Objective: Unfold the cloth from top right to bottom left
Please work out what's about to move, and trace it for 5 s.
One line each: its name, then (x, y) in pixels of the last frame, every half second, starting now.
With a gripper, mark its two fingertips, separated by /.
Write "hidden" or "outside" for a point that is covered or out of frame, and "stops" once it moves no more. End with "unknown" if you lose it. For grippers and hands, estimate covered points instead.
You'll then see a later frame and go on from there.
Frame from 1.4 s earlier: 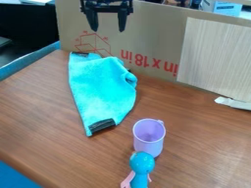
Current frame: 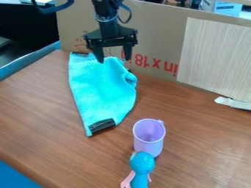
turquoise cloth: (100, 90) (100, 90) (100, 90) (100, 90) (100, 90) (97, 88) (93, 85) (87, 87) (85, 89) (77, 89) (69, 89)
yellow toy bell pepper: hidden hidden hidden hidden hidden hidden (108, 74) (108, 74) (108, 74) (103, 75) (97, 76)
black robot gripper: (101, 63)/(128, 60) (106, 68)/(132, 64) (110, 73)/(136, 68) (112, 75)/(132, 71) (113, 76)/(120, 75) (95, 65)/(101, 62) (73, 58)/(79, 55) (50, 71)/(56, 68) (41, 88)/(47, 85) (24, 92)/(30, 89) (7, 97)/(14, 93)

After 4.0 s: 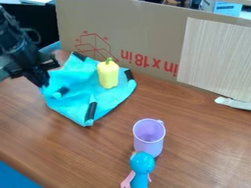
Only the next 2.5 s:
turquoise cloth: (85, 89) (77, 89) (69, 89) (55, 91) (40, 94) (34, 95)
yellow toy bell pepper: (108, 74) (103, 75) (97, 76) (81, 79) (62, 82) (56, 83)
black robot gripper: (41, 88)/(47, 85) (24, 92)/(30, 89) (7, 97)/(14, 93) outside outside outside

